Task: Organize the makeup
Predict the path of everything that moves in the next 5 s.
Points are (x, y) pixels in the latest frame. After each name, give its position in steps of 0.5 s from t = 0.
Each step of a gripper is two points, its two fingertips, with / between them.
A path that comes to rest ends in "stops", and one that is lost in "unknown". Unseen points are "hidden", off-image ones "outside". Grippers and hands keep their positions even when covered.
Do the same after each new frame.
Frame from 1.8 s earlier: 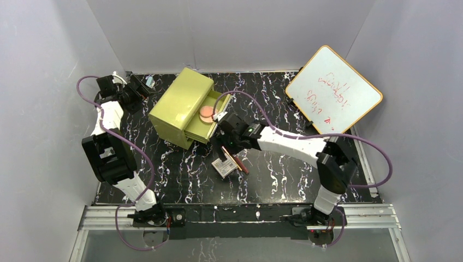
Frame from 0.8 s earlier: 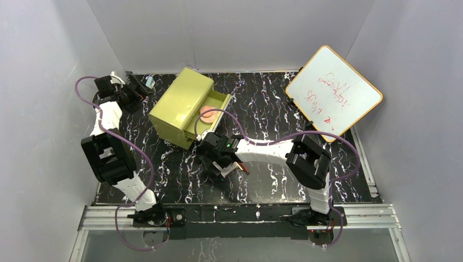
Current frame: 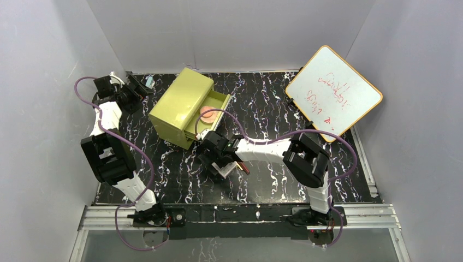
square makeup palette: (224, 166) (227, 167) (234, 169) (232, 154) (218, 137) (205, 122) (202, 120) (202, 123) stops
robot's right gripper: (214, 170)/(228, 156) (213, 166)/(228, 153) (222, 166)/(234, 156) (219, 149)/(232, 139) (207, 122)/(222, 113) (193, 114)/(207, 104) (192, 114)/(205, 104) (193, 116)/(205, 105) (193, 121)/(207, 107) (205, 104)/(222, 94) (218, 98)/(238, 95)

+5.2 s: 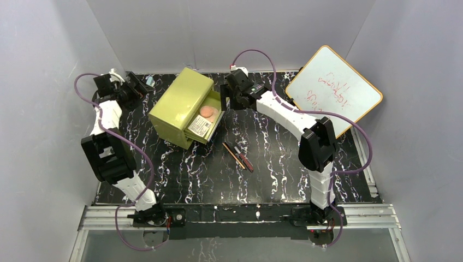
green drawer with green interior: (207, 117) (203, 115) (193, 113) (193, 113) (193, 113) (193, 113) (193, 112) (191, 109) (193, 109) (200, 108) (202, 108)
green drawer with black lining: hidden hidden (195, 122) (195, 122) (195, 122) (195, 122) (195, 120) (193, 117) (195, 117) (201, 115) (203, 115)
robot's left gripper: (144, 101)/(154, 88) (143, 97)/(157, 85) (143, 99)/(159, 91) (144, 99)/(162, 92) (144, 99)/(162, 92) (145, 99)/(162, 92) (145, 99)/(162, 92) (142, 99)/(159, 91) (144, 100)/(161, 92) (144, 99)/(161, 91) (156, 77)/(172, 71)
robot's right gripper: (224, 107)/(244, 106) (221, 118)/(240, 117) (205, 108)/(223, 109) (202, 120)/(217, 123) (199, 113)/(207, 117) (199, 112)/(202, 115) (198, 111)/(200, 114) (196, 107)/(198, 109) (201, 108)/(202, 110) (209, 107)/(210, 109) (209, 107)/(210, 109)

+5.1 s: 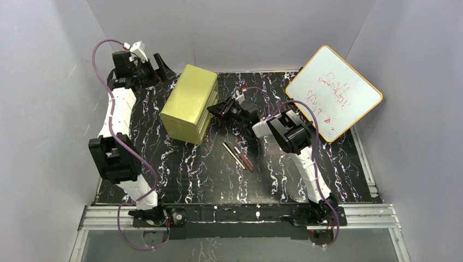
green drawer with black lining: (203, 115) (203, 115) (203, 115) (210, 116) (214, 117) stops
red lip gloss tube: (244, 159) (244, 159) (244, 159) (244, 159) (244, 159) (244, 159) (244, 159) (244, 159) (244, 159) (243, 158) (238, 151)
robot's left gripper: (161, 79)/(176, 73) (172, 88)/(185, 82) (169, 90)/(186, 85) (172, 86)/(190, 83) stops
robot's right gripper: (209, 107)/(210, 109) (209, 107)/(210, 109) (209, 108)/(210, 110) (217, 109)/(217, 111) (229, 112)/(230, 114) (240, 115)/(243, 117) (229, 113)/(239, 112) (245, 153)/(256, 150) (244, 159)/(254, 155) (241, 163)/(249, 159) (244, 157)/(245, 156)

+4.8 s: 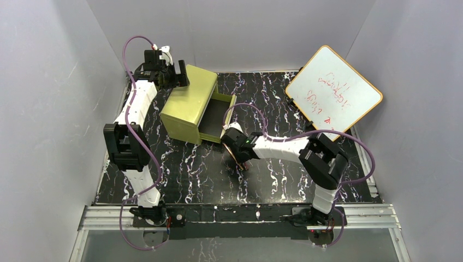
red lip gloss tube: (240, 158) (233, 138) (221, 111) (208, 115) (206, 120) (211, 121) hidden hidden hidden hidden hidden
thin black eyeliner pencil: (237, 156) (242, 150) (242, 150) (242, 150) (242, 150) (242, 150) (242, 150) (242, 150) (242, 150) (242, 149) (241, 139)
robot's right gripper: (242, 158)/(243, 158) (231, 133)/(232, 133) (221, 109)/(222, 109) (206, 116)/(207, 116) (203, 111)/(210, 116) (222, 99)/(228, 100) (244, 147)/(250, 145) (242, 148)/(249, 145) (241, 152)/(248, 149) (243, 151)/(243, 151) (243, 141)/(243, 141)

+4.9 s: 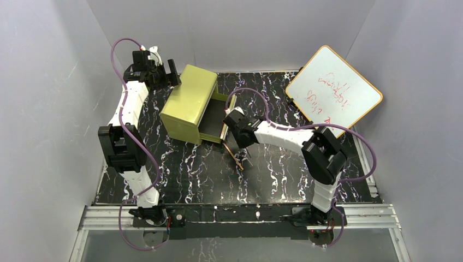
thin black eyeliner pencil: (242, 143) (233, 116) (210, 104) (220, 116) (218, 116) (221, 123) (221, 123) hidden hidden hidden hidden
robot's left gripper: (163, 87)/(180, 82) (163, 87)/(180, 82) (162, 87)/(179, 82) (153, 98)/(171, 92) stops
robot's right gripper: (244, 144)/(244, 144) (235, 123)/(235, 123) (208, 105)/(208, 105) (216, 120)/(216, 120) (211, 115)/(217, 120) (218, 98)/(226, 100) (231, 158)/(247, 146) (229, 152)/(239, 144) (230, 160)/(237, 154) (231, 158)/(231, 158) (238, 161)/(238, 160)

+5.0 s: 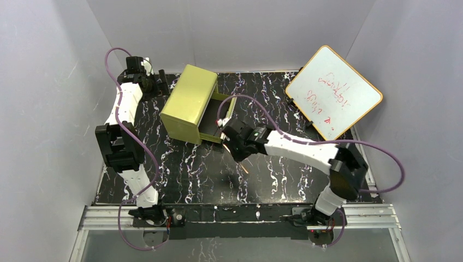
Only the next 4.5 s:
green drawer with black lining: (216, 118) (216, 118) (216, 118) (216, 118) (216, 118) (216, 118) (215, 117) (207, 116) (203, 115) (203, 115)
thin gold makeup pencil: (236, 159) (218, 120) (214, 114) (218, 118) (216, 117) (216, 117) (215, 117) hidden hidden hidden
robot's left gripper: (152, 99)/(170, 93) (152, 99)/(170, 93) (151, 100)/(169, 94) (150, 101)/(167, 94) (149, 100)/(167, 93) (150, 100)/(167, 93) (153, 100)/(170, 93) (154, 99)/(171, 93) (153, 99)/(171, 93) (141, 95)/(161, 90)
robot's right gripper: (236, 158)/(236, 158) (219, 120)/(219, 120) (216, 114)/(216, 114) (216, 117)/(220, 119) (211, 111)/(221, 116) (230, 102)/(242, 105) (233, 120)/(244, 123) (215, 117)/(225, 120) (207, 117)/(219, 121) (223, 122)/(240, 121)

